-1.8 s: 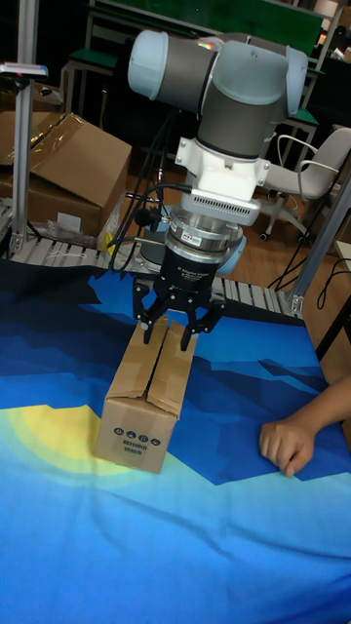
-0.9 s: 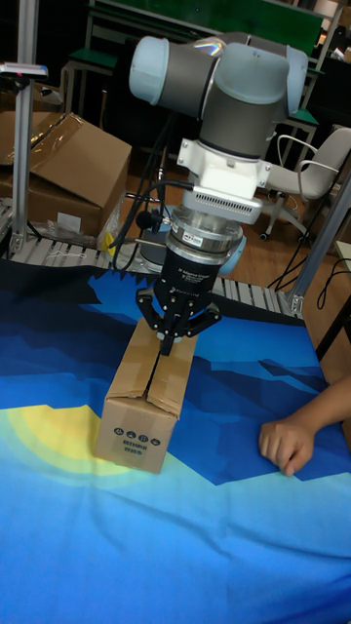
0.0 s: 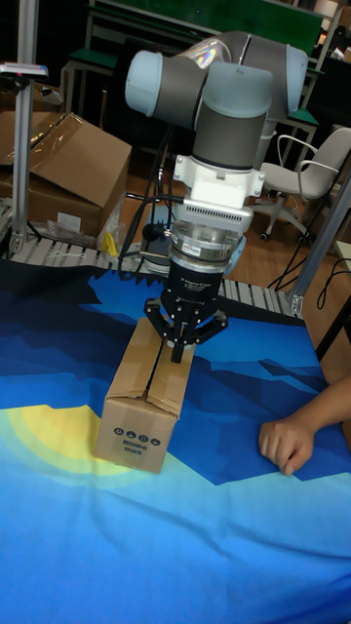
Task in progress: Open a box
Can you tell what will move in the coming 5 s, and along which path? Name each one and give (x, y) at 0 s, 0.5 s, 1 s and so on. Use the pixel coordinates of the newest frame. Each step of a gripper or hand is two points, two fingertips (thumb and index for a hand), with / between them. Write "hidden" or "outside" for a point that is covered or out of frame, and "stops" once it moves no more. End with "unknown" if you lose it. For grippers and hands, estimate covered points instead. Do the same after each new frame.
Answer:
brown cardboard box: (145, 397) (145, 397) (145, 397) (145, 397) (139, 394) stops
black two-finger gripper: (174, 362)/(178, 362) (171, 363)/(175, 363) (168, 363)/(172, 364) (164, 364)/(168, 365) (148, 356)/(152, 356) (139, 349)/(143, 349) (130, 342)/(134, 343) (121, 337)/(125, 338) (112, 335)/(117, 336) (104, 333)/(109, 334) (103, 337)/(107, 338)
human hand: (288, 473)/(284, 465) (288, 473)/(283, 465) (287, 472)/(283, 465) (287, 472)/(283, 464) (287, 472)/(283, 464) (260, 436)/(254, 433) (234, 400)/(225, 401) (224, 386)/(214, 388) (238, 405)/(231, 405) (253, 424)/(248, 422) (259, 432)/(255, 429)

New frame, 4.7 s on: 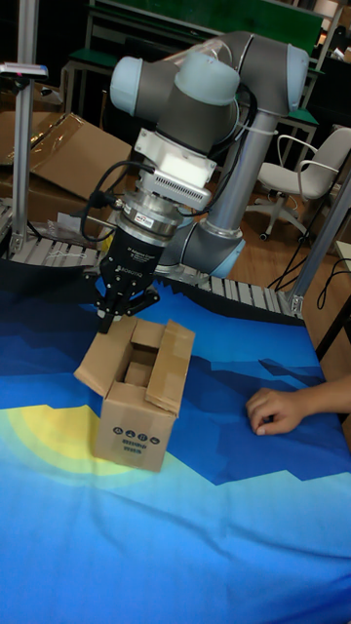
brown cardboard box: (138, 393) (139, 394) (139, 394) (139, 393) (140, 392) (141, 392) (141, 391) (141, 391) (141, 391) (141, 391) (147, 392)
black two-finger gripper: (101, 332)/(105, 333) (104, 340)/(108, 341) (109, 338)/(113, 339) (114, 337)/(119, 338) (125, 332)/(130, 333) (145, 322)/(149, 323) (150, 324)/(154, 324) (145, 332)/(149, 333) (139, 341)/(144, 342) (145, 350)/(149, 351) (159, 351)/(164, 352)

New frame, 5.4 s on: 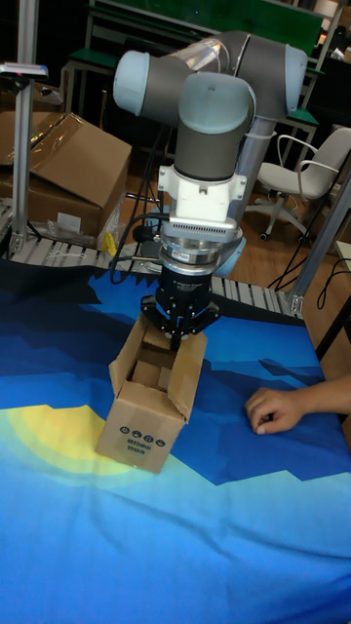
black two-finger gripper: (172, 350)/(177, 351) (182, 360)/(186, 361) (194, 372)/(199, 373) (204, 382)/(208, 383) (204, 384)/(209, 385) (204, 386)/(209, 387) (193, 375)/(197, 376) (181, 362)/(185, 363) (176, 364)/(181, 365) (172, 366)/(176, 367) (173, 358)/(177, 359)
human hand: (259, 432)/(255, 429) (259, 432)/(255, 429) (259, 432)/(255, 429) (259, 432)/(255, 429) (259, 432)/(255, 429) (259, 432)/(255, 429) (259, 432)/(255, 429) (259, 432)/(255, 429) (259, 432)/(255, 429) (259, 432)/(255, 429) (254, 419)/(248, 417)

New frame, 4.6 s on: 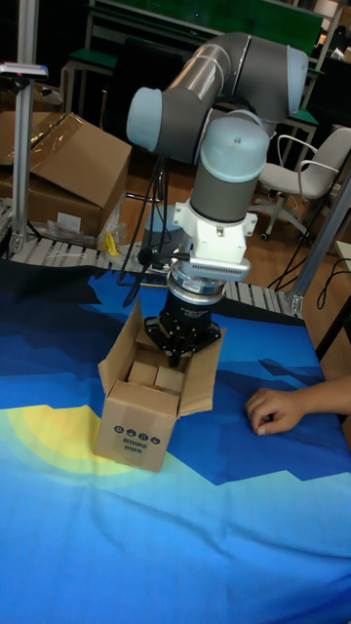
brown cardboard box: (151, 391) (155, 388) (159, 385) (160, 383) (160, 382) (160, 380) (160, 378) stops
black two-finger gripper: (171, 366)/(175, 367) (173, 356)/(178, 357) (176, 346)/(180, 346) (177, 339)/(181, 339) (177, 333)/(182, 334) (178, 328)/(182, 329) (180, 321)/(184, 322) (181, 319)/(185, 319) (182, 320)/(186, 320) (183, 321)/(186, 322) (179, 339)/(183, 339)
human hand: (259, 432)/(255, 429) (252, 416)/(246, 414) (245, 400)/(237, 400) (235, 392)/(227, 390) (222, 389)/(215, 384) (210, 386)/(203, 378) (205, 385)/(198, 376) stops

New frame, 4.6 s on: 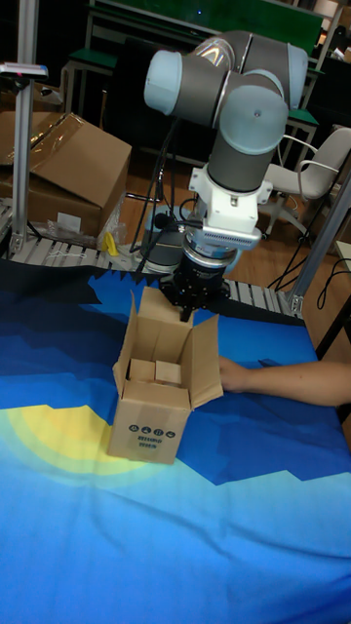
brown cardboard box: (159, 378) (159, 378) (159, 378) (159, 378) (158, 381) (158, 384) stops
black two-finger gripper: (183, 321)/(186, 322) (178, 343)/(182, 343) (172, 364)/(177, 365) (167, 386)/(172, 387) (170, 384)/(174, 385) (172, 382)/(177, 383) (169, 380)/(173, 382) (162, 378)/(166, 380) (163, 380)/(168, 381) (164, 393)/(169, 394) (165, 415)/(170, 416)
human hand: (203, 385)/(196, 376) (203, 385)/(196, 376) (203, 385)/(196, 377) (203, 386)/(196, 377) (204, 379)/(200, 364) (205, 372)/(204, 352) (205, 371)/(205, 349) (205, 373)/(205, 351) stops

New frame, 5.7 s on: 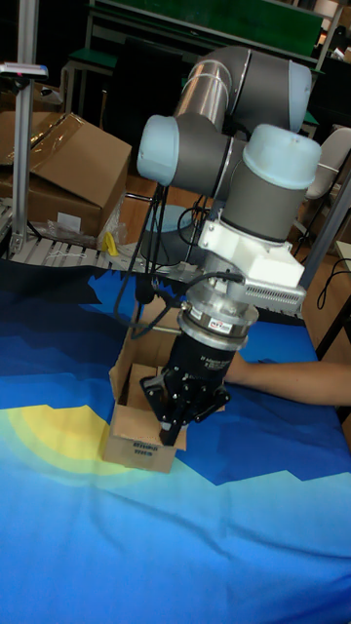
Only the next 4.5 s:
black two-finger gripper: (166, 445)/(171, 446) (162, 452)/(167, 453) (159, 458)/(164, 460) (153, 449)/(158, 450) (145, 429)/(149, 430) (142, 405)/(147, 407) (163, 371)/(167, 372) (168, 362)/(173, 364) (169, 377)/(173, 378) (169, 389)/(174, 390)
human hand: (206, 373)/(205, 351) (205, 373)/(204, 351) (204, 373)/(203, 351) (204, 373)/(203, 351) (203, 372)/(202, 351) (203, 372)/(203, 353) (203, 374)/(206, 360) (197, 385)/(195, 374) stops

